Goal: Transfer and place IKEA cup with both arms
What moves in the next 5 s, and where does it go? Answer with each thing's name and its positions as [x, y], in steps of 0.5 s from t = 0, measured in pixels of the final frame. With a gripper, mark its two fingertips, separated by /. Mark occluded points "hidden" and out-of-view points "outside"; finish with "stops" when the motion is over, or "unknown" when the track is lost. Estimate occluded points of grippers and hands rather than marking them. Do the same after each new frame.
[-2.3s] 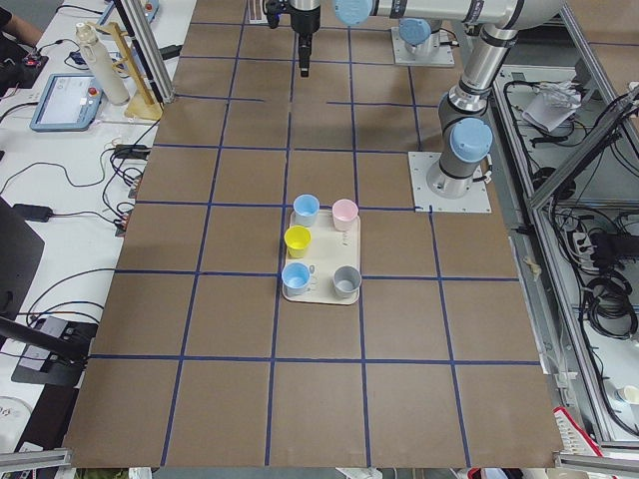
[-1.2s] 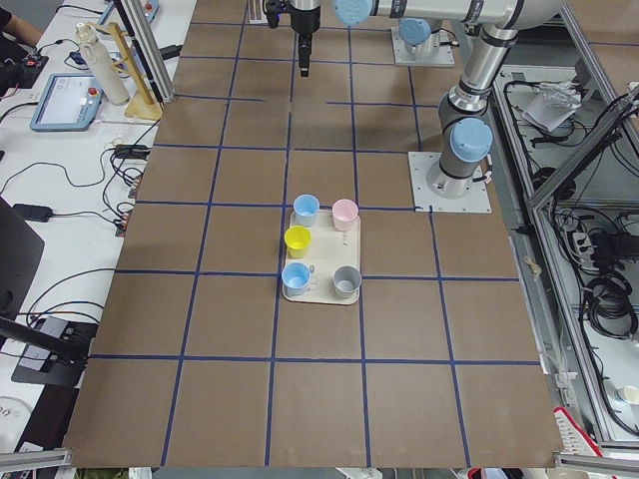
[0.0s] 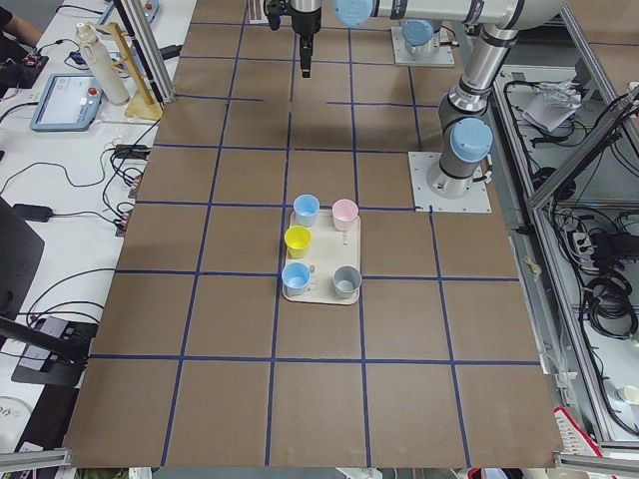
robot's left gripper: [306, 78]/[307, 58] [316, 79]/[315, 55] [324, 89]/[320, 59] [326, 88]/[317, 59] [324, 75]/[312, 50] [326, 65]/[317, 39] [323, 59]/[319, 30] [321, 50]/[317, 22] [321, 44]/[316, 17] [323, 42]/[318, 16] [321, 36]/[317, 16]
robot's right gripper: outside outside [307, 6]/[310, 2] outside/[315, 6] outside/[318, 13] outside/[318, 15] [305, 6]/[317, 21] stops

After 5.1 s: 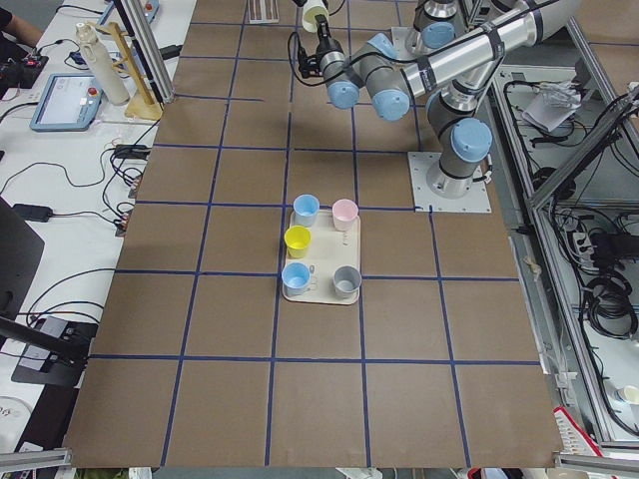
cream plastic cup: [315, 14] [315, 14] [316, 13] [317, 12] [327, 44] [336, 82] [341, 132] [351, 174] [361, 215] [359, 241] [353, 247]
robot's left gripper: [320, 35]/[317, 16] [318, 27]/[317, 24] [318, 25]/[317, 24] [318, 24]/[317, 23] [328, 41]/[328, 40] [339, 97]/[339, 96] [344, 145]/[344, 144] [361, 183]/[361, 181] [359, 223]/[359, 222] [357, 249]/[357, 248] [353, 253]/[353, 252]
robot's right gripper: [305, 7]/[318, 21] [305, 7]/[319, 21] [304, 6]/[318, 20] outside/[315, 16] outside/[301, 3] outside outside outside stops

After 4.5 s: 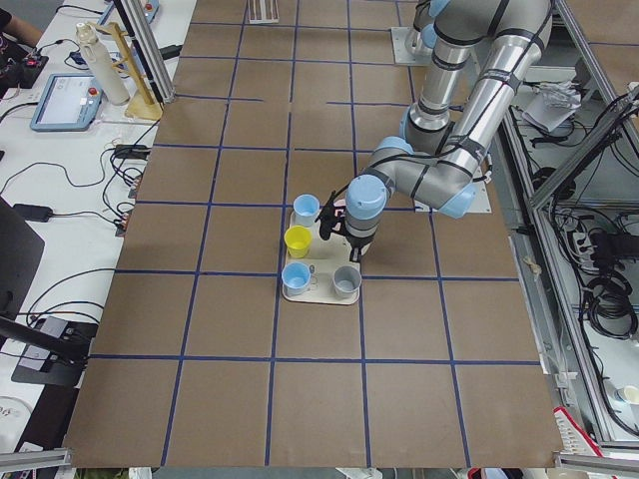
robot's left gripper: [357, 250]/[357, 249] [352, 253]/[353, 252] [348, 255]/[348, 254] [347, 254]/[347, 253] [346, 255]/[346, 254] [345, 258]/[345, 257] [343, 261]/[345, 249] [338, 257]/[343, 231] [330, 226]/[337, 200] [315, 158]/[321, 133] [313, 102]/[313, 81]

